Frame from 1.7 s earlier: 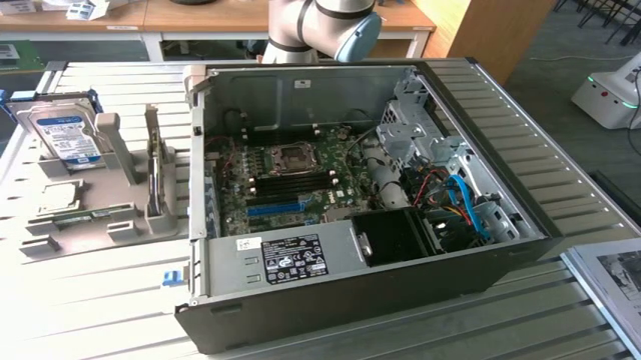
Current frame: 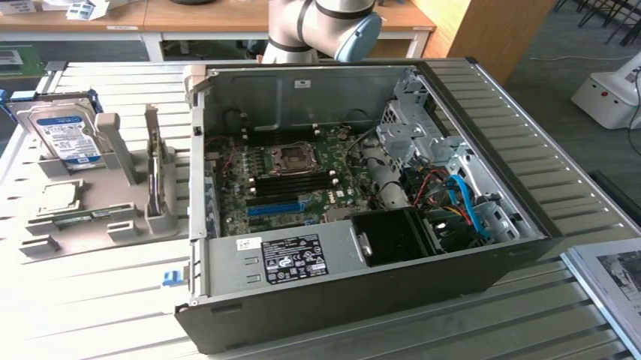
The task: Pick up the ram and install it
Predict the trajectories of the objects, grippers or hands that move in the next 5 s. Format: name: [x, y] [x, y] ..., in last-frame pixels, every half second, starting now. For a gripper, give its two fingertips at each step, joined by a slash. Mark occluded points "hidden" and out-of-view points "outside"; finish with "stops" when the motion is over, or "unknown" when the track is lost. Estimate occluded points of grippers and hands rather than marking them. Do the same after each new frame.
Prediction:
green RAM stick: [19, 62] [21, 69] [22, 76] [23, 81] [25, 84] [26, 87] [27, 91] [29, 92] [31, 92] [36, 92] [41, 92]
black robot gripper: outside outside outside outside outside outside [1, 89]/[2, 84] [2, 89]/[3, 84] [4, 89]/[7, 84] [13, 89]/[16, 84] [24, 89]/[27, 84]

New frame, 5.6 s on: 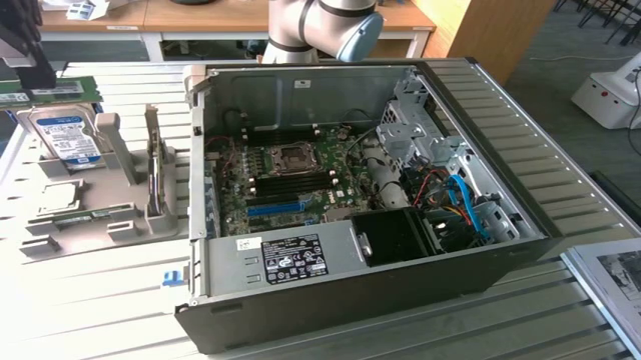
green RAM stick: [48, 92] [53, 92] [59, 92] [64, 92] [69, 92] [78, 92] [90, 91] [104, 90] [117, 90] [128, 89] [139, 89]
black robot gripper: [39, 88]/[42, 83] [52, 88]/[55, 83] [65, 87]/[68, 82] [78, 87]/[81, 82] [92, 86]/[95, 81] [106, 86]/[108, 81] [120, 85]/[122, 80] [133, 85]/[135, 80] [146, 84]/[148, 79] [157, 84]/[159, 79] [167, 84]/[169, 79]

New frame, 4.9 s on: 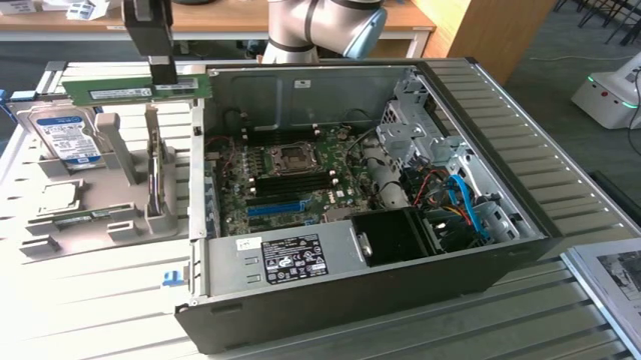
green RAM stick: [137, 89] [149, 89] [160, 88] [171, 88] [182, 88] [192, 87] [203, 87] [214, 87] [226, 87] [236, 86] [244, 86]
black robot gripper: [165, 84]/[167, 79] [176, 83]/[178, 78] [187, 83]/[188, 78] [198, 83]/[199, 78] [208, 82]/[209, 77] [219, 82]/[220, 77] [230, 82]/[231, 77] [241, 81]/[242, 76] [253, 81]/[254, 76] [262, 81]/[263, 76] [270, 80]/[271, 75]

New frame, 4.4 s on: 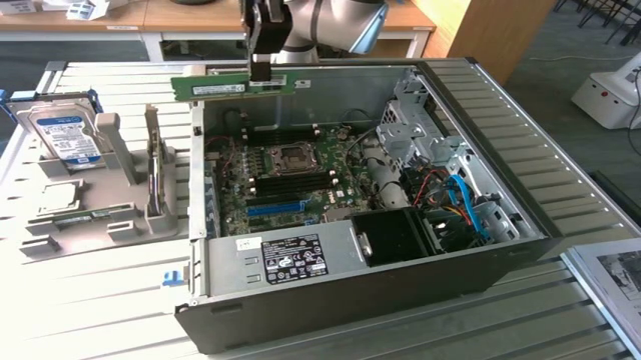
green RAM stick: [234, 86] [243, 86] [251, 86] [261, 86] [270, 85] [280, 85] [281, 86] [281, 92] [281, 99] [281, 105] [281, 109]
black robot gripper: [260, 81]/[261, 76] [269, 80]/[269, 75] [277, 80]/[277, 75] [287, 80]/[287, 75] [297, 79]/[296, 74] [307, 79]/[306, 74] [309, 81]/[307, 76] [308, 86]/[307, 81] [307, 93]/[306, 87] [307, 99]/[306, 94] [306, 103]/[305, 98]

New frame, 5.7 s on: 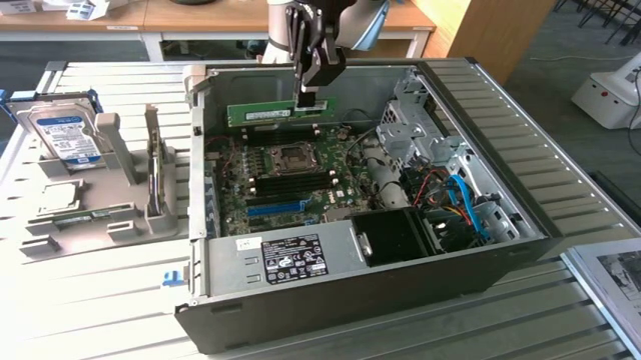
green RAM stick: [281, 113] [290, 112] [294, 112] [295, 112] [294, 110] [293, 107] [292, 105] [291, 102] [290, 100] stops
black robot gripper: [306, 107]/[304, 102] [314, 106]/[313, 101] [318, 106]/[317, 101] [319, 106]/[319, 101] [318, 104]/[317, 99] [316, 102]/[315, 97] [315, 100]/[314, 95] [313, 98]/[312, 93] [312, 96]/[311, 91] stops

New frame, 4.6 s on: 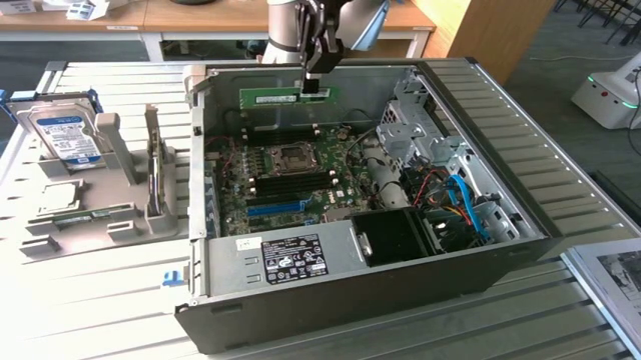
green RAM stick: [289, 97] [289, 97] [289, 99] [290, 100] [293, 100] [295, 100] [296, 100] [298, 100] [299, 100] [299, 103] [299, 106]
black robot gripper: [311, 93]/[309, 88] [311, 93]/[309, 88] [310, 95]/[309, 90] [311, 96]/[310, 91] [313, 96]/[312, 91] [316, 96]/[315, 91] [317, 96]/[316, 91] [319, 96]/[318, 91] [320, 96]/[319, 91] [320, 99]/[319, 94] [319, 102]/[318, 98]

